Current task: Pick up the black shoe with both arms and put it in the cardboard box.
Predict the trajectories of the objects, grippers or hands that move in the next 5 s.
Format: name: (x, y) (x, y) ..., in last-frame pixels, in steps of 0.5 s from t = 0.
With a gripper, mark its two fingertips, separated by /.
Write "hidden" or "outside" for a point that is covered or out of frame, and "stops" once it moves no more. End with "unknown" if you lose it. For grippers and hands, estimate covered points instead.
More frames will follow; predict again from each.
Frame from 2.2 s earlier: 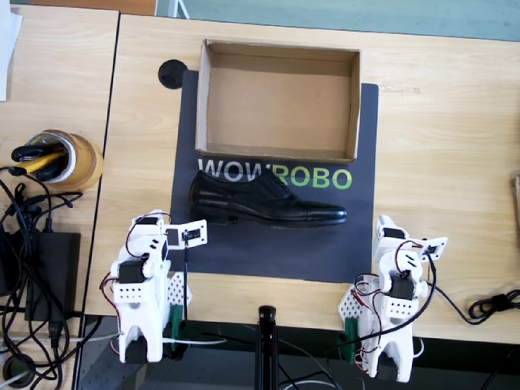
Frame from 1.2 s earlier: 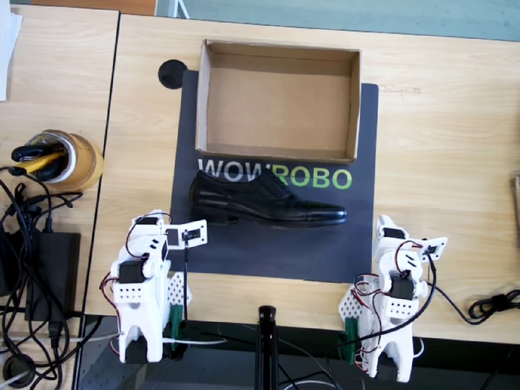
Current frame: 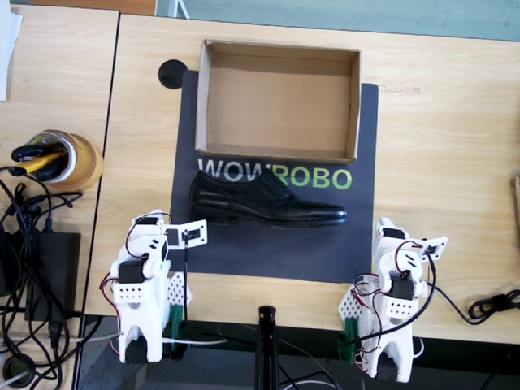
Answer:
robot's left gripper: (164, 207)/(164, 207) (164, 207)/(164, 207) (162, 201)/(162, 201) (158, 193)/(158, 193) (160, 190)/(160, 190) (180, 194)/(180, 194) (197, 200)/(197, 200) (196, 202)/(196, 202) (195, 205)/(189, 221) (194, 213)/(179, 254) (206, 223)/(183, 269)
robot's right gripper: (385, 222)/(385, 222) (386, 222)/(386, 221) (397, 215)/(397, 215) (399, 214)/(399, 214) (378, 211)/(378, 210) (353, 206)/(353, 206) (346, 219)/(346, 219) (347, 221)/(347, 221) (347, 221)/(347, 220) (351, 230)/(333, 200) (349, 237)/(321, 201)

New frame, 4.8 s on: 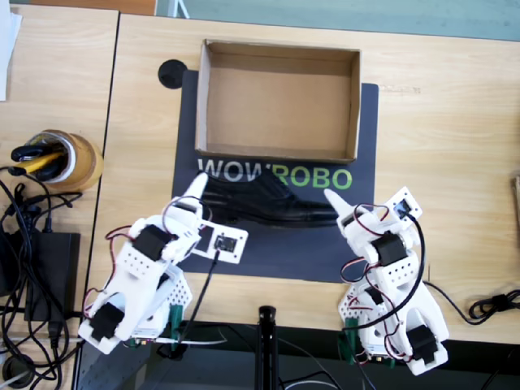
black leather shoe: (265, 202) (265, 202) (265, 202) (266, 200) (266, 198) (266, 191) (269, 168) (275, 136) (276, 113) (274, 98) (275, 93)
robot's left gripper: (201, 218)/(180, 263) (209, 224)/(185, 270) (219, 220)/(197, 264) (228, 214)/(210, 250) (230, 211)/(215, 236) (228, 207)/(212, 232) (230, 178)/(215, 205) (232, 140)/(221, 166) (229, 112)/(221, 137) (231, 102)/(224, 127) (233, 102)/(226, 126)
robot's right gripper: (353, 233)/(329, 196) (340, 239)/(311, 205) (331, 230)/(307, 200) (325, 223)/(308, 200) (324, 224)/(316, 212) (325, 219)/(315, 207) (331, 191)/(325, 179) (343, 159)/(339, 146) (338, 134)/(335, 123) (335, 122)/(332, 110) (335, 118)/(333, 107)

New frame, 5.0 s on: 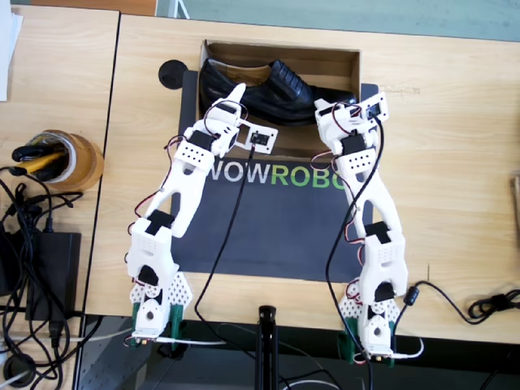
robot's left gripper: (233, 102)/(226, 126) (230, 111)/(223, 136) (210, 121)/(205, 154) (200, 116)/(198, 152) (194, 119)/(191, 149) (174, 147)/(174, 147) (135, 181)/(135, 181) (132, 211)/(132, 211) (144, 205)/(144, 205) (161, 199)/(161, 199) (167, 204)/(167, 204)
robot's right gripper: (335, 118)/(333, 107) (337, 124)/(333, 109) (351, 132)/(348, 110) (357, 127)/(353, 95) (361, 123)/(359, 95) (373, 143)/(373, 143) (433, 195)/(433, 195) (435, 251)/(435, 251) (428, 242)/(428, 242) (409, 217)/(409, 217) (386, 219)/(386, 218)

